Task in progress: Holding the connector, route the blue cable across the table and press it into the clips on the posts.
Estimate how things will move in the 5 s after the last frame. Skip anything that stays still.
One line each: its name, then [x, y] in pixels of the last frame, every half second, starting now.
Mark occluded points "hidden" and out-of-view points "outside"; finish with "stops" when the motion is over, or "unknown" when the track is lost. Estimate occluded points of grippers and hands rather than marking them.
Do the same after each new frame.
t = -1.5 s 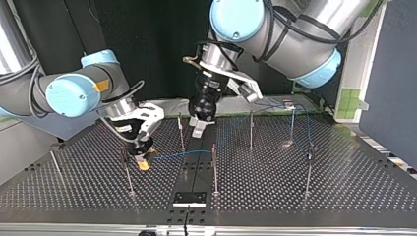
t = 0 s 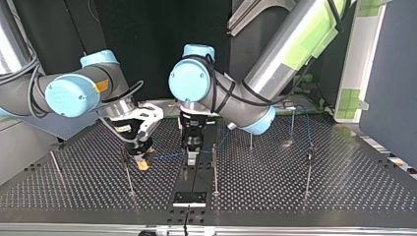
robot's left gripper: [190, 157] [191, 161] [192, 161] [193, 158] [195, 151] [196, 141] [196, 123] [197, 111] [195, 112] [196, 115] [194, 128]
robot's right gripper: [148, 159] [148, 159] [148, 159] [148, 159] [151, 153] [156, 139] [161, 126] [160, 119] [157, 117] [154, 114] [151, 118]

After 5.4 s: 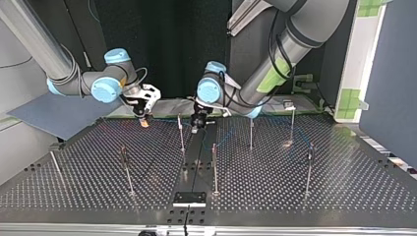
blue cable with connector: [235, 126] [230, 125] [228, 125] [228, 126] [226, 128] stops
robot's left gripper: [194, 132] [199, 135] [195, 128] [196, 118] [179, 112] [165, 107] [163, 109] [158, 124] [159, 123] [154, 125] [158, 128]
robot's right gripper: [148, 120] [142, 125] [138, 126] [138, 125] [129, 129] [126, 130] [122, 131] [124, 130] [125, 130] [125, 130] [122, 133]

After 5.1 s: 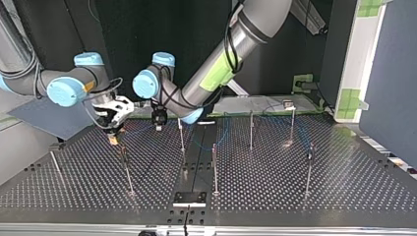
blue cable with connector: [225, 130] [223, 132] [220, 134] stops
robot's left gripper: [159, 129] [151, 137] [137, 142] [138, 145] [144, 161] [150, 160] [151, 155] [147, 143] [152, 148] [155, 147] [166, 144]
robot's right gripper: [119, 136] [105, 147] [85, 151] [90, 149] [86, 157] [82, 157] [82, 157] [83, 157] [85, 157] [89, 156] [90, 156]

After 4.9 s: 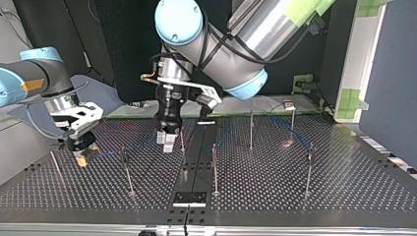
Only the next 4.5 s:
robot's left gripper: [164, 146] [172, 135] [180, 119] [195, 108] [211, 103] [218, 91] stops

